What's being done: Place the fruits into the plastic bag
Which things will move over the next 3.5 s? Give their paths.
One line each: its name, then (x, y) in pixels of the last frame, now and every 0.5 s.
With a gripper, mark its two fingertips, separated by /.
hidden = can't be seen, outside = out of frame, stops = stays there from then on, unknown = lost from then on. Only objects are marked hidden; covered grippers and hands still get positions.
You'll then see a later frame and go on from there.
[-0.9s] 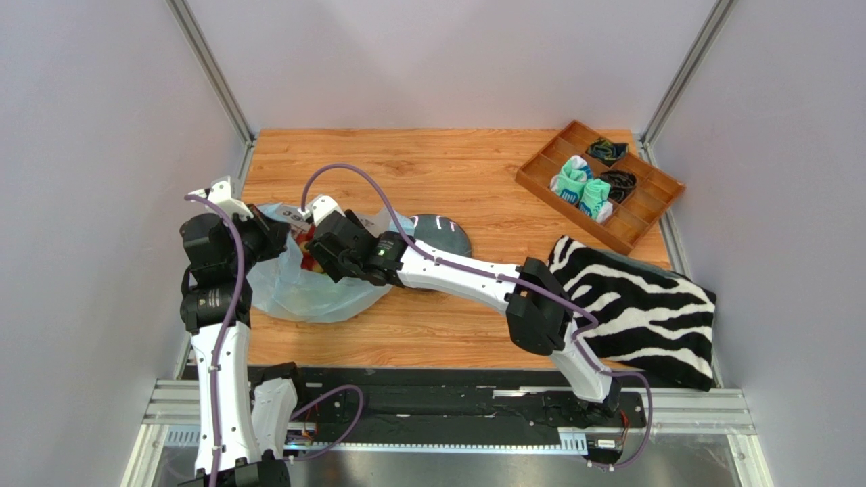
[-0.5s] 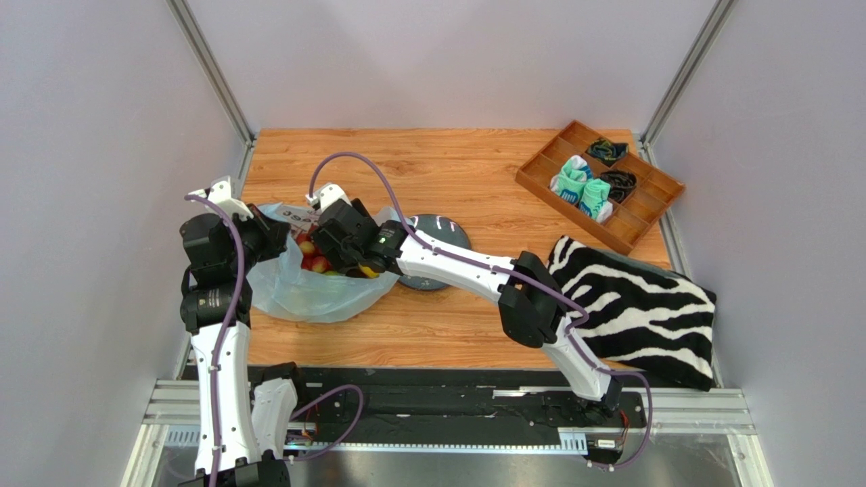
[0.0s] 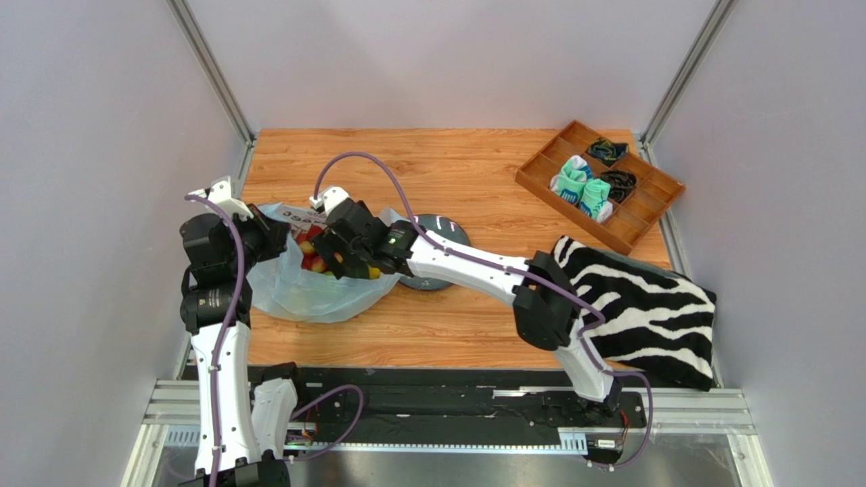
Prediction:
light blue plastic bag: (327, 262) (327, 262) (327, 262) (325, 257) (311, 236) (310, 258) stops
robot's left gripper: (288, 224)/(288, 224) (287, 224)/(287, 224) (288, 224)/(288, 224) (288, 224)/(288, 224) (222, 187)/(222, 187) (232, 219)/(232, 219) (225, 228)/(250, 215) (217, 241)/(257, 220)
robot's right gripper: (332, 261)/(361, 238) (381, 221)/(415, 202) (398, 286)/(421, 268) (391, 273)/(391, 273) (340, 175)/(340, 175) (336, 201)/(336, 201) (328, 215)/(342, 206) (356, 219)/(388, 201)

